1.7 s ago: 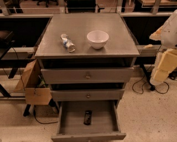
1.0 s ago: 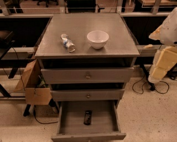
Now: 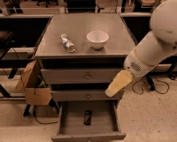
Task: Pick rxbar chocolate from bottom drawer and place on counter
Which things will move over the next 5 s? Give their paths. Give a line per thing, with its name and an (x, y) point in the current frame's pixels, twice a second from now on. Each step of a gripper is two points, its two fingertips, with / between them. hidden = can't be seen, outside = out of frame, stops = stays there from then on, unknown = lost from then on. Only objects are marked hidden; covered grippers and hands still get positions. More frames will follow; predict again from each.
robot gripper: (130, 62)/(108, 95) (110, 80)/(88, 106) (100, 94)/(79, 114) (97, 101)/(76, 117) (97, 100)/(76, 116) (94, 95)/(75, 108) (93, 93)/(76, 105) (93, 93)/(77, 105) (93, 95)/(78, 106) (93, 99)/(81, 110) (92, 106)/(85, 116)

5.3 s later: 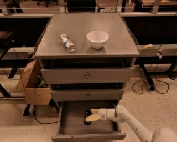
robot gripper: (91, 110)/(87, 120) (91, 110)/(87, 121) (91, 110)/(88, 122) (89, 106)/(86, 122) (89, 104)/(85, 121) (91, 104)/(86, 120) (92, 105)/(86, 121) (91, 106)/(84, 124) (91, 106)/(84, 125) (90, 106)/(84, 125) (87, 107)/(81, 127)

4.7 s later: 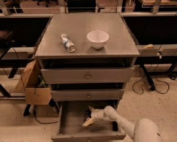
robot gripper: (89, 106)/(83, 126) (85, 108)/(80, 128) (85, 107)/(80, 127) (85, 107)/(80, 126) (86, 107)/(81, 126) (88, 106)/(83, 126) (88, 107)/(84, 125) (88, 109)/(84, 125) (86, 112)/(85, 124) (86, 113)/(85, 124) (87, 114)/(86, 124)

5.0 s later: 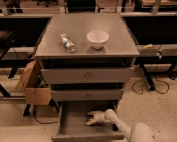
black rxbar chocolate bar: (90, 119) (94, 119) (99, 119) (106, 118) (117, 112) (131, 103) (135, 100) (138, 98) (147, 94) (156, 92) (166, 89)
robot gripper: (87, 114)/(86, 124) (90, 114)/(90, 124) (95, 113)/(95, 124) (102, 112)/(102, 124) (113, 105)/(113, 117) (127, 95)/(126, 108) (131, 92)/(131, 105) (133, 90)/(133, 103) (142, 85)/(141, 100) (152, 81)/(150, 98) (162, 77)/(159, 95)

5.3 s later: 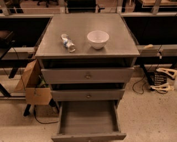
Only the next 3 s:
black rxbar chocolate bar: (160, 81) (148, 59) (136, 42) (126, 36) (123, 35) (122, 36) (121, 37)
robot gripper: (157, 70)/(151, 87) (145, 49)/(139, 67) (132, 31)/(128, 50) (122, 25)/(119, 44) (118, 24)/(116, 42) (117, 26)/(116, 43) (116, 27)/(116, 44)

